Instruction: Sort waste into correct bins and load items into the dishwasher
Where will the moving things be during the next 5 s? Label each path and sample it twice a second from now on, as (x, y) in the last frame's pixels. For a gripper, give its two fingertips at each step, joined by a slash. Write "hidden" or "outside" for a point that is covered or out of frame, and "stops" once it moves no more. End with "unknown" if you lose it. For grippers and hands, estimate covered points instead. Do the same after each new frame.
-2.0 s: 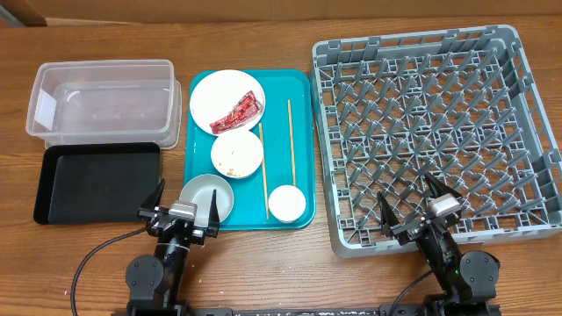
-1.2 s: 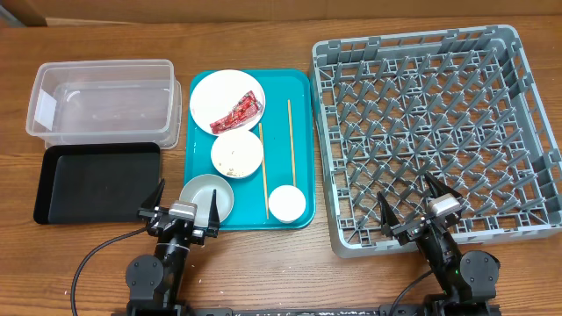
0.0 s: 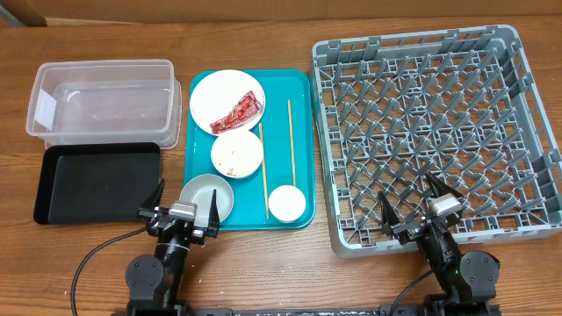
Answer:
red wrapper: (237, 113) (237, 113) (237, 113) (237, 113) (237, 113) (237, 113) (237, 113) (237, 113) (237, 113) (234, 113) (223, 105)
robot's left gripper: (166, 181)/(213, 191) (166, 181)/(213, 191) (162, 177)/(211, 186) (148, 171)/(203, 180) (142, 133)/(200, 147) (170, 86)/(216, 103) (193, 87)/(230, 97) (197, 97)/(230, 110) (212, 91)/(242, 110) (221, 102)/(240, 115) (226, 96)/(226, 96)
robot's right gripper: (381, 192)/(425, 173) (382, 190)/(427, 171) (385, 187)/(431, 168) (393, 184)/(440, 165) (395, 165)/(443, 148) (390, 133)/(436, 127) (378, 129)/(419, 128) (376, 132)/(416, 132) (375, 133)/(415, 133) (373, 136)/(413, 137) (373, 136)/(413, 137)

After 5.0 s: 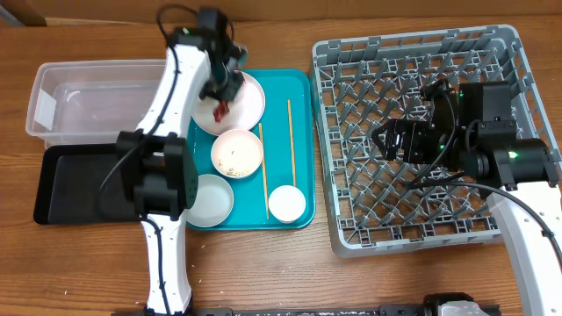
red wrapper: (223, 105) (166, 85) (162, 101) (160, 100) (160, 100) (160, 100) (160, 100) (160, 100) (160, 100) (160, 100) hidden
crumpled white napkin: (209, 104) (149, 95) (132, 121) stops
white cup: (286, 204) (286, 204) (286, 204) (286, 204) (286, 204) (286, 204) (286, 204) (286, 204) (296, 187) (306, 152) (304, 122)
robot's left gripper: (226, 96)/(226, 96) (163, 74)/(164, 74) (124, 98)/(148, 90) (120, 79)/(148, 69) (166, 84)/(196, 79) (252, 160)/(275, 164) (260, 181)/(281, 187) (271, 187)/(283, 192) (277, 195)/(278, 196) (297, 144)/(297, 144) (294, 122)/(294, 122)
robot's right gripper: (373, 136)/(413, 137) (373, 135)/(413, 135) (373, 134)/(413, 135) (373, 136)/(413, 137) (373, 138)/(413, 139) (373, 136)/(413, 137) (373, 136)/(413, 137) (373, 136)/(413, 137) (373, 136)/(412, 137) (338, 123)/(366, 119) (312, 113)/(325, 105)

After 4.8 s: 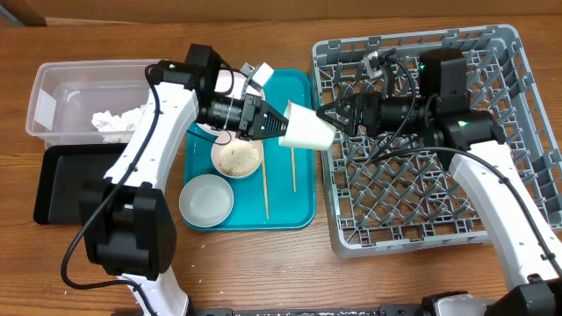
white cup: (306, 127) (299, 114) (294, 108) (292, 107) (335, 97) (358, 155) (373, 199) (368, 215) (361, 222) (364, 226) (364, 226)
robot's left gripper: (296, 128)/(296, 128) (287, 112)/(287, 112) (287, 111)/(287, 111) (287, 113)/(286, 108) (271, 111)/(273, 106) (246, 125)/(257, 122) (238, 127)/(250, 124) (237, 127)/(250, 124) (237, 127)/(250, 125) (237, 129)/(250, 126) (236, 139)/(247, 138)
robot's right gripper: (318, 114)/(335, 108) (311, 115)/(321, 106) (300, 116)/(306, 104) (300, 116)/(305, 105) (342, 102)/(352, 102) (367, 150)/(392, 156) (367, 197)/(396, 203) (364, 203)/(393, 209) (348, 211)/(383, 217) (338, 196)/(377, 202) (317, 145)/(355, 151)

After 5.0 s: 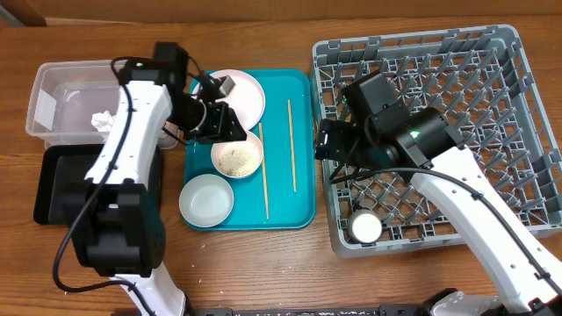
pale pink bowl: (237, 154) (237, 154) (237, 154) (237, 154) (237, 154) (235, 155) (236, 149) (213, 140) (171, 145) (141, 150) (117, 146)
rice leftovers: (237, 160) (237, 160) (237, 160) (237, 160) (237, 160) (235, 161) (235, 155) (211, 144) (165, 150) (136, 164) (119, 177)
robot's left gripper: (236, 139)/(247, 138) (256, 149)/(272, 154) (256, 148)/(270, 151) (262, 162)/(273, 165) (258, 159)/(268, 161) (261, 162)/(261, 162) (257, 165)/(257, 165) (249, 137)/(249, 137) (178, 134)/(178, 134) (147, 150)/(147, 150) (106, 147)/(106, 147)
robot's right gripper: (317, 145)/(355, 151) (344, 139)/(384, 149) stops

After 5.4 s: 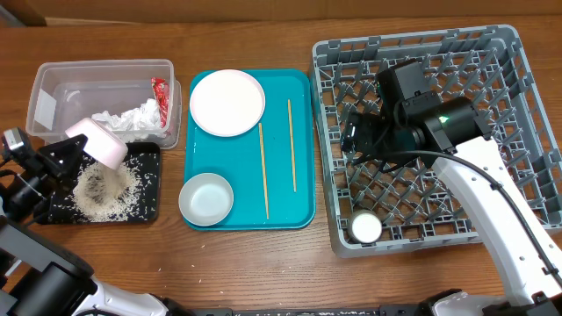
pale pink bowl: (97, 143) (97, 141) (113, 136) (116, 135) (139, 141) (184, 147) (230, 153) (239, 154) stops
robot's left gripper: (86, 137)/(86, 137) (83, 134)/(82, 134) (96, 132)/(96, 132) (110, 125)/(110, 124) (154, 118)/(154, 118) (242, 139)/(242, 139) (252, 154)/(255, 155) (244, 139)/(253, 141) (179, 101)/(201, 96) (164, 103)/(197, 95) (157, 103)/(199, 94)
robot's right gripper: (343, 140)/(383, 148) (343, 140)/(383, 148) (343, 141)/(384, 149) (343, 142)/(384, 150) (343, 141)/(383, 148) (343, 140)/(383, 147) (342, 138)/(383, 145) (331, 125)/(370, 132) (265, 137)/(298, 138) (255, 156)/(277, 156) (267, 157)/(267, 157)

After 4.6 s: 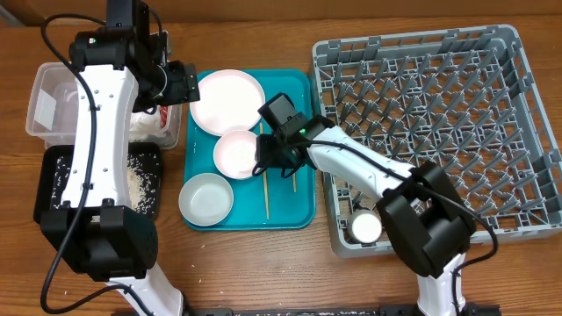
pale pink bowl: (239, 154) (241, 156) (255, 142) (309, 104) (364, 65) (371, 57) (367, 57) (362, 57) (353, 73) (344, 89) (339, 94)
robot's right gripper: (259, 158)/(275, 158) (267, 157)/(268, 157) (284, 141)/(284, 141) (387, 60)/(387, 60) (389, 58)/(389, 58) (373, 66)/(376, 65) (376, 61)/(376, 61) (376, 61)/(376, 61) (369, 70)/(369, 70) (330, 84)/(351, 75) (303, 99)/(337, 81)

